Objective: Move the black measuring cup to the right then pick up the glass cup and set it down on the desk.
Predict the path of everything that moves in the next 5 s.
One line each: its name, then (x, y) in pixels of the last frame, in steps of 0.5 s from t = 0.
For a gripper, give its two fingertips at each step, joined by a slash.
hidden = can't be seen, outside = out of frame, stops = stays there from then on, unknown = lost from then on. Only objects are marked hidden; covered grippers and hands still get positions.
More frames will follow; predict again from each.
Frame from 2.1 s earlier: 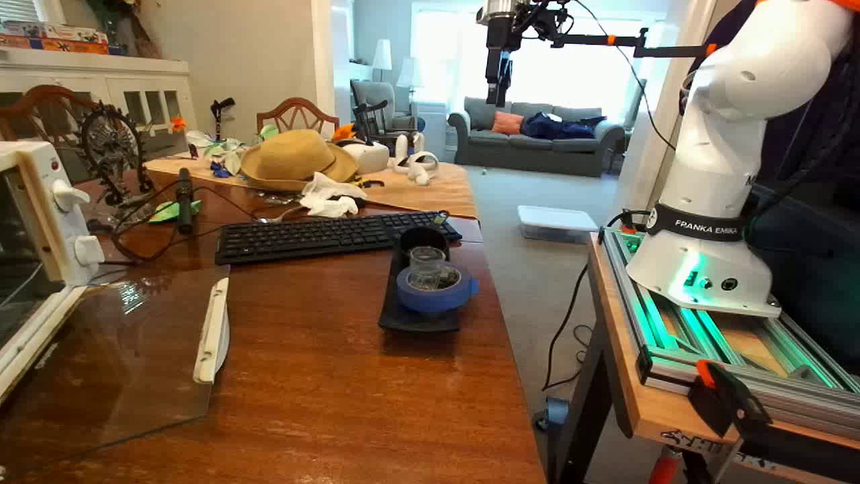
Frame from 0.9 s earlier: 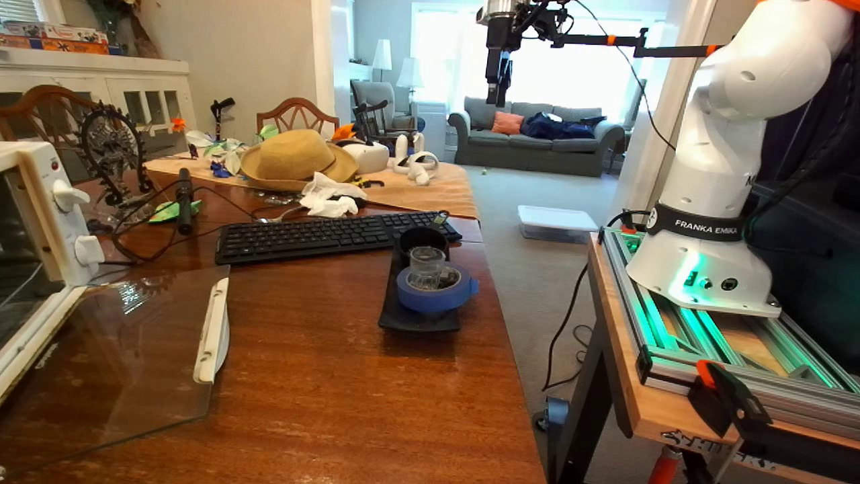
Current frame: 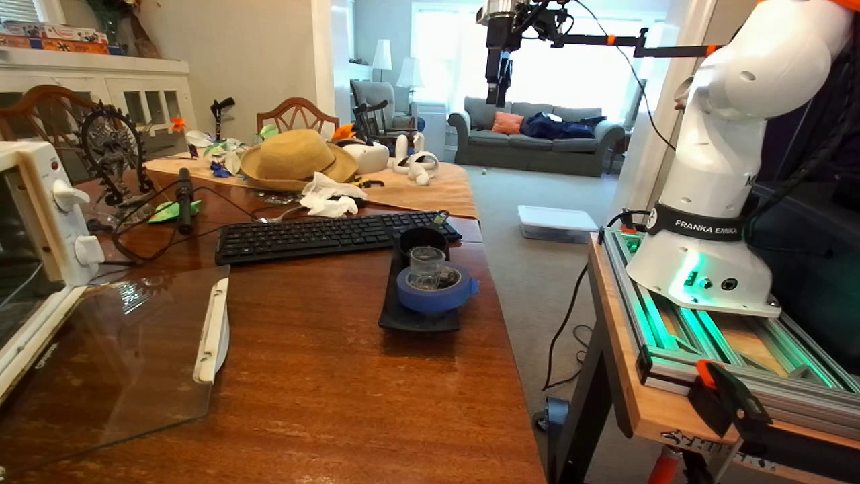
gripper: (499, 107)/(492, 105) (484, 104)/(479, 101) (450, 117)/(454, 105) (458, 153)/(466, 134) (465, 162)/(471, 144) (457, 187)/(464, 169) (443, 203)/(451, 186) (433, 213)/(442, 196) (430, 226)/(441, 207) (437, 228)/(443, 216) (438, 228)/(444, 216)

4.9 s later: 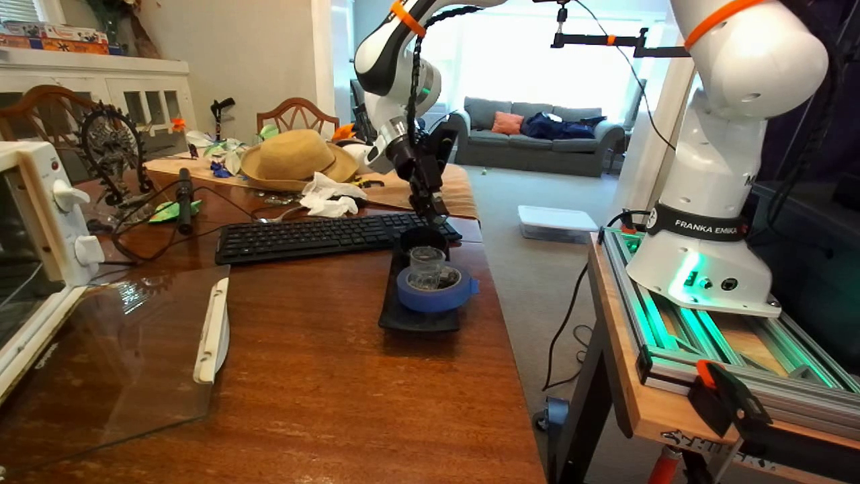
gripper: (438, 228)/(444, 215) (440, 223)/(441, 221) (438, 225)/(442, 215) (438, 228)/(446, 207) (449, 229)/(455, 214) (458, 220)/(458, 218) (454, 226)/(457, 208) (457, 229)/(460, 212) (461, 232)/(464, 214) (466, 228)/(467, 221) (467, 225)/(468, 223)

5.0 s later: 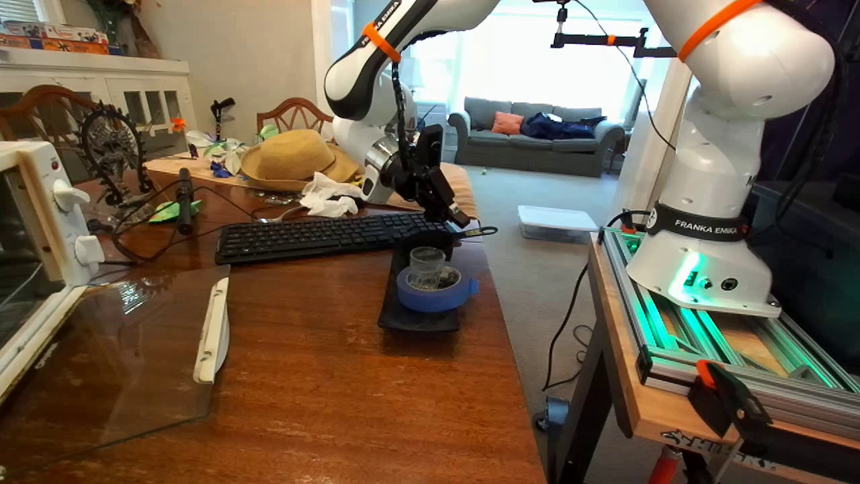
gripper: (467, 225)/(468, 223) (465, 227)/(467, 216) (456, 216)/(458, 201) (439, 218)/(440, 212) (437, 224)/(436, 224) (439, 227)/(438, 228) (439, 228)/(438, 229) (440, 228)/(438, 230) (442, 233)/(441, 234) (443, 235)/(443, 235) (450, 223)/(450, 223)

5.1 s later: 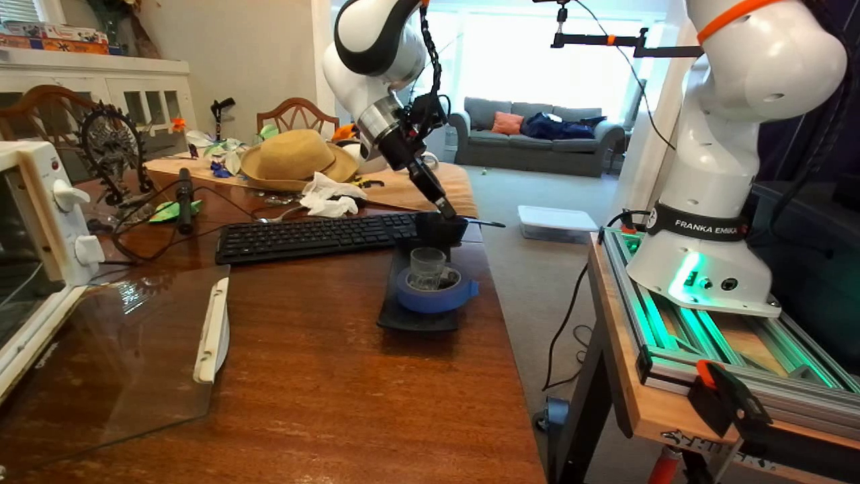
black measuring cup: (445, 229) (456, 189) (457, 169) (457, 163) (465, 169) (451, 174) (438, 172) (429, 172) (416, 174) (405, 179) (404, 184)
gripper: (453, 217)/(453, 217) (467, 179)/(467, 179) (472, 164)/(471, 164) (473, 160)/(472, 160) (481, 165)/(480, 165) (467, 170)/(466, 170) (451, 169)/(451, 169) (450, 169)/(449, 169) (430, 170)/(429, 170) (422, 174)/(421, 174) (420, 178)/(420, 178)

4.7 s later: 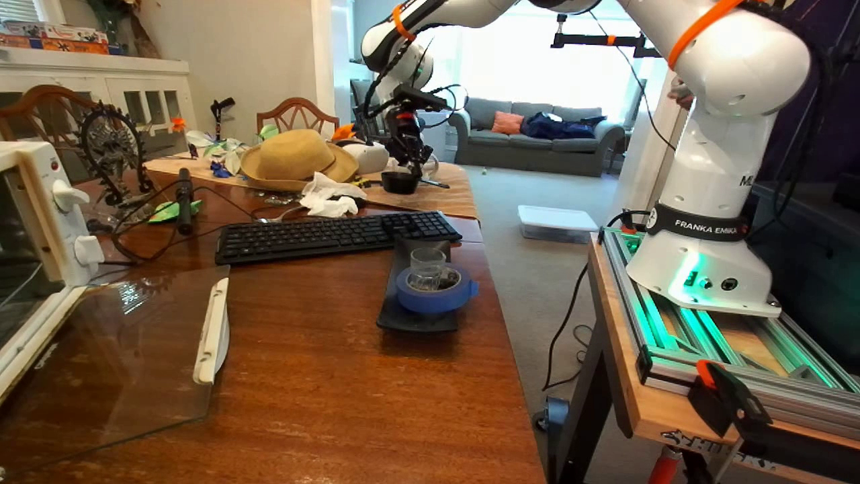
black measuring cup: (403, 183) (405, 185) (409, 196) (410, 200) (411, 199) (407, 203) stops
gripper: (420, 178)/(420, 178) (422, 179)/(422, 179) (427, 190)/(426, 190) (427, 194)/(427, 194) (429, 192)/(428, 192) (425, 196)/(424, 196) (423, 198)/(421, 198) (430, 195)/(411, 196) (444, 166)/(418, 171) (427, 166)/(408, 173) (424, 167)/(406, 175)

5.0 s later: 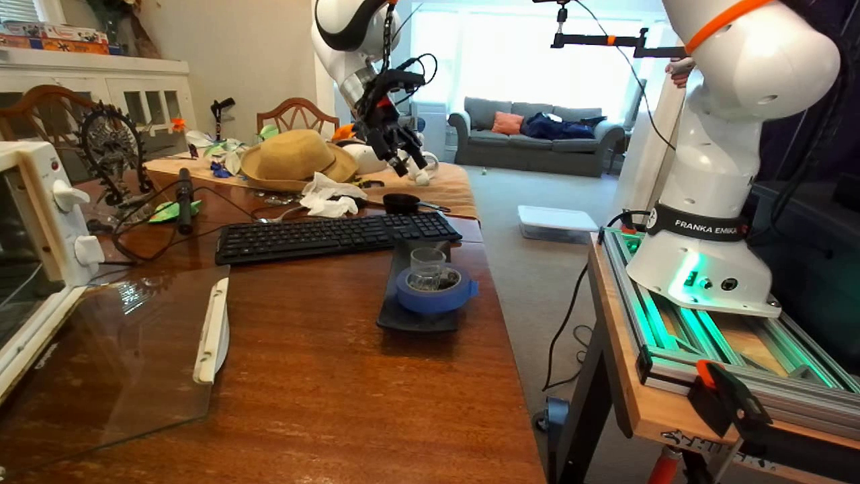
clear glass cup: (427, 269) (427, 269) (427, 269) (427, 269) (427, 269) (427, 269) (427, 267) (426, 266) (426, 266) (425, 260) (422, 247)
gripper: (424, 167)/(406, 175) (391, 179)/(380, 189) (370, 211)/(374, 221) (361, 199)/(373, 212) (363, 214)/(371, 231) (404, 304)/(413, 348) (418, 274)/(424, 315) (405, 223)/(415, 252) (418, 238)/(435, 263) (430, 260)/(448, 280) (433, 263)/(446, 277)

